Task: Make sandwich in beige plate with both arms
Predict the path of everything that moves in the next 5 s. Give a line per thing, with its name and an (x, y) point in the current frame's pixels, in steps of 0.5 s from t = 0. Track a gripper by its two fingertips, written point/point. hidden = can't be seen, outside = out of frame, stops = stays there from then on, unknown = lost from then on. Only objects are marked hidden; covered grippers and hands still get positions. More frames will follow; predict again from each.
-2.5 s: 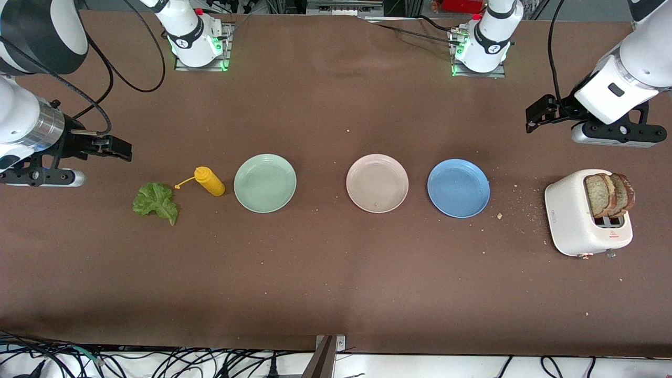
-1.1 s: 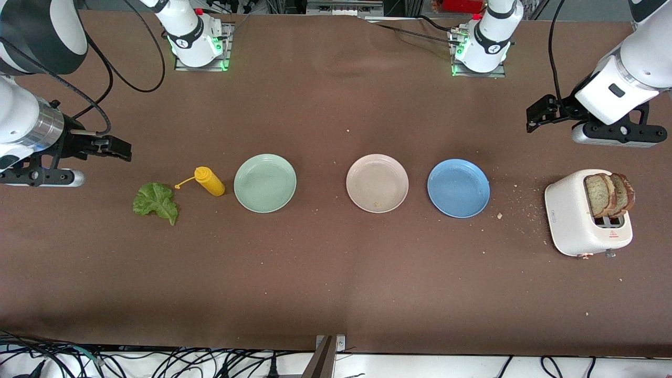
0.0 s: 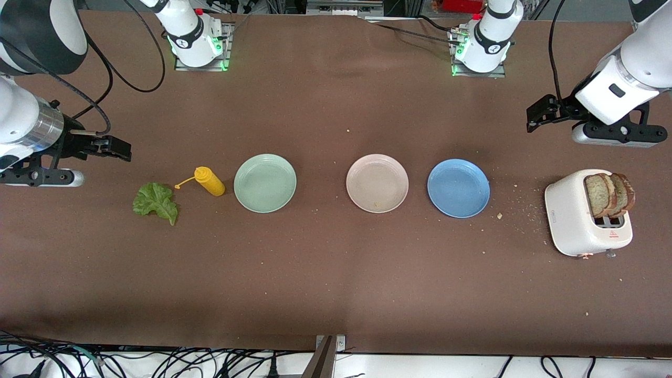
robot's left gripper: (529, 128)/(571, 131) (530, 128)/(572, 131) (530, 128)/(572, 131) (530, 127)/(572, 131) (530, 127)/(572, 131) (530, 127)/(572, 130) (530, 127)/(572, 130) (530, 127)/(572, 130) (541, 129)/(583, 131) (548, 130)/(590, 131) (554, 142)/(593, 141)

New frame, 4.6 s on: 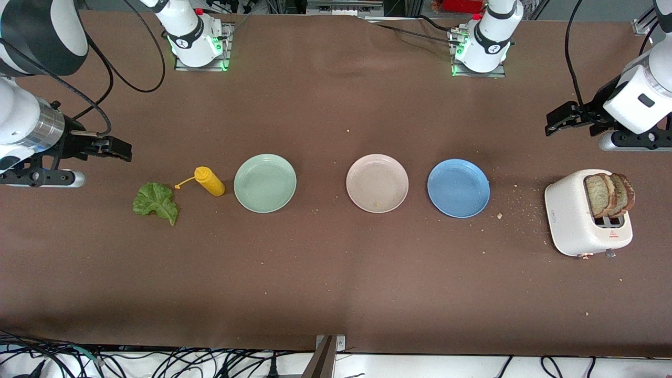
toast slice: (601, 195) (601, 195) (601, 195) (601, 195) (601, 195) (601, 195) (601, 194) (604, 190) (593, 176) (532, 175) (469, 174)
robot's left gripper: (548, 131)/(589, 132) (559, 148)/(598, 146) (582, 177)/(623, 176) (603, 188)/(642, 185) (595, 201)/(630, 198) (587, 199)/(618, 195) (599, 189)/(605, 188) (613, 179)/(616, 179) (604, 163)/(608, 163) (535, 158)/(538, 158) (468, 157)/(470, 158)
robot's right gripper: (88, 156)/(128, 158) (88, 156)/(129, 158) (89, 157)/(129, 157) (89, 157)/(129, 157) (89, 158)/(129, 157) (91, 160)/(131, 157) (109, 166)/(145, 153) (131, 182)/(150, 153) (144, 187)/(149, 153) (153, 194)/(154, 163) (176, 196)/(175, 168)

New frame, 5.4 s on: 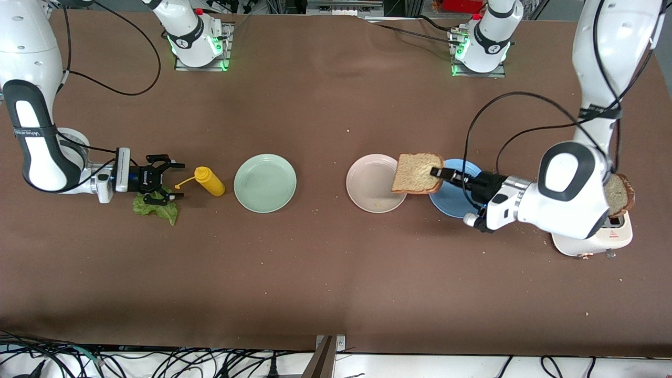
toast slice: (418, 173) (385, 185) (377, 186) (375, 186) (383, 188) stops
yellow mustard bottle: (209, 181) (209, 181) (209, 181) (209, 181) (209, 181) (208, 185) (200, 192) (214, 199) (263, 195) (286, 168) (318, 157)
robot's left gripper: (431, 170)/(432, 171) (400, 185)/(401, 185) (390, 178)/(391, 179) (386, 181)/(387, 183) (390, 180)/(400, 187) (401, 177)/(416, 190) (419, 179)/(438, 195) (457, 181)/(485, 196) (514, 168)/(554, 180) (546, 151)/(589, 160) (582, 131)/(629, 137)
robot's right gripper: (184, 193)/(185, 167) (190, 190)/(193, 164) (200, 194)/(203, 167) (209, 194)/(212, 167) (216, 192)/(219, 168) (220, 188)/(220, 182) (213, 193)/(213, 188) (220, 197)/(221, 194) (260, 190)/(262, 187) (298, 174)/(299, 171) (318, 168)/(318, 165)

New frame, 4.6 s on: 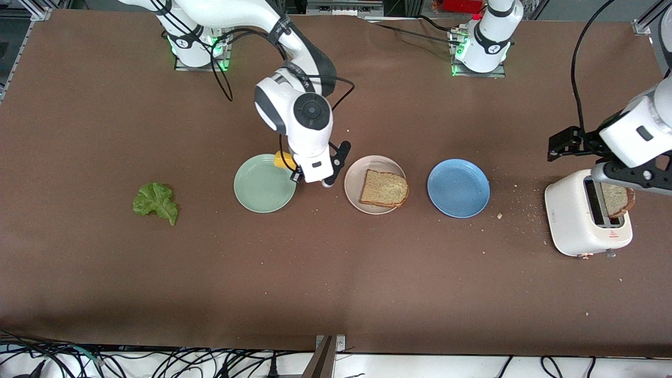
yellow mustard bottle: (289, 162) (326, 156) (332, 157) (327, 169) (323, 174) (304, 179) (258, 172) (221, 166) (213, 170) (206, 173) (206, 180)
robot's left gripper: (551, 155)/(595, 164) (578, 127)/(625, 133) (560, 116)/(604, 122) (553, 112)/(597, 118) (551, 113)/(595, 119) (553, 113)/(597, 119) (549, 115)/(593, 121) (551, 116)/(595, 121) stops
robot's right gripper: (302, 172)/(304, 170) (325, 165)/(325, 162) (332, 166)/(332, 163) (326, 178)/(326, 176) (328, 185)/(329, 183) (303, 178)/(305, 175) (259, 170)/(260, 166) (225, 159)/(224, 156) (230, 167)/(229, 163) (215, 171)/(215, 168) (218, 178)/(218, 175)

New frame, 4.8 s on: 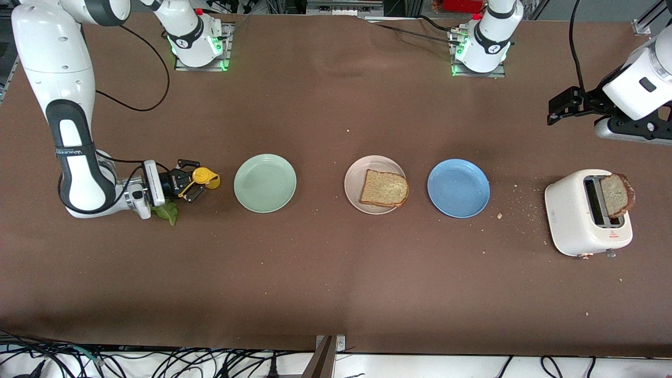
robot's right gripper: (217, 176)/(216, 173) (219, 183)/(217, 174) (194, 204)/(189, 176) (135, 210)/(136, 178) (109, 204)/(127, 179) (108, 205)/(139, 198) (132, 196)/(161, 196) (140, 197)/(168, 197) (145, 200)/(172, 200) (152, 201)/(172, 202) (160, 204)/(165, 204)

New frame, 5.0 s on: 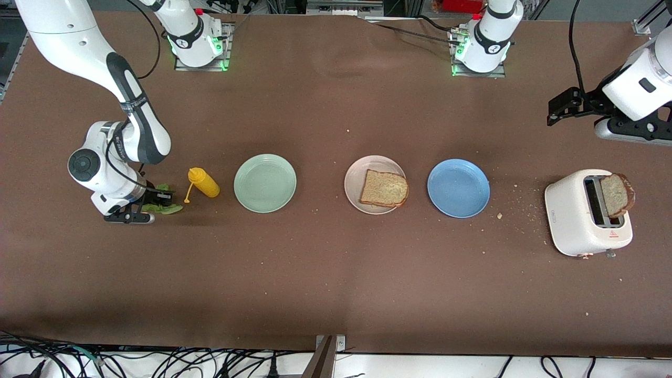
green lettuce leaf: (159, 201) (147, 197) (183, 180) (275, 170) (329, 175) (357, 174) (374, 171) stops
robot's left gripper: (550, 121)/(593, 126) (550, 121)/(593, 126) (550, 121)/(593, 126) (550, 121)/(593, 126) (550, 121)/(593, 126) (550, 121)/(593, 126) (550, 121)/(593, 126) (550, 121)/(593, 126) (549, 121)/(593, 126) (559, 125)/(603, 129) (594, 158)/(632, 155)
robot's right gripper: (160, 204)/(165, 204) (146, 200)/(149, 200) (165, 181)/(168, 180) (272, 170)/(275, 168) (331, 182)/(333, 181) (353, 176)/(356, 175) (370, 171)/(374, 169) (360, 176)/(380, 167) (353, 181)/(379, 170) (293, 177)/(323, 169) (207, 176)/(239, 169)

